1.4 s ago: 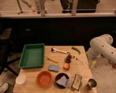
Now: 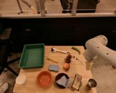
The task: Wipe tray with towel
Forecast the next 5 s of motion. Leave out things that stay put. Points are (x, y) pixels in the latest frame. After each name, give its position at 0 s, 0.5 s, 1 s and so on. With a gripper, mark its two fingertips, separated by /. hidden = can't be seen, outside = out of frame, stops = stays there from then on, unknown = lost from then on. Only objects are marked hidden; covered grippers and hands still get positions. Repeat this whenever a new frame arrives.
robot's right gripper: (87, 69)/(82, 56) (79, 74)/(73, 60) (72, 80)/(68, 66) (72, 81)/(67, 67) (69, 84)/(65, 69) (66, 86)/(62, 70) (64, 87)/(61, 72) (63, 89)/(60, 73) (64, 90)/(60, 75) (64, 88)/(61, 77) (62, 84)/(62, 81)

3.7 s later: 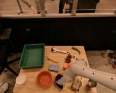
blue-grey towel: (63, 82) (63, 82) (63, 82) (63, 82) (62, 81) (60, 78) (53, 73) (50, 70) (50, 70) (48, 67) (44, 64)
robot's right gripper: (63, 89)/(59, 74) (64, 90)/(60, 75) (63, 87)/(61, 78) (62, 83)/(62, 82) (61, 81)/(61, 80) (57, 77)/(57, 76) (53, 72)/(52, 71) (49, 69)/(49, 69) (49, 70)/(49, 69) (47, 66)/(47, 65) (43, 61)/(43, 60)

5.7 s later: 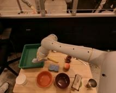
blue-grey towel: (39, 60) (37, 59) (38, 60) (38, 60) (37, 60) (36, 60) (36, 61) (36, 62) (35, 62) (33, 61) (32, 60)
robot's right gripper: (37, 59)/(37, 58) (35, 58)/(35, 57) (37, 59)/(36, 58) (37, 59)/(36, 58) (34, 59)/(34, 58) (34, 60)/(33, 59) (33, 61)/(33, 61) (34, 63)/(33, 63) (35, 62)/(34, 62) (35, 59)/(35, 59) (31, 61)/(30, 60)

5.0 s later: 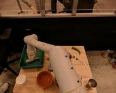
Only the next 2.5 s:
blue-grey towel: (32, 60) (35, 62) (35, 62) (34, 61) (34, 62) (36, 63)
robot's right gripper: (31, 61)/(30, 60) (35, 62)/(35, 62) (38, 60)/(38, 60) (34, 60)/(34, 60) (32, 63)/(31, 62) (37, 62)/(36, 62)

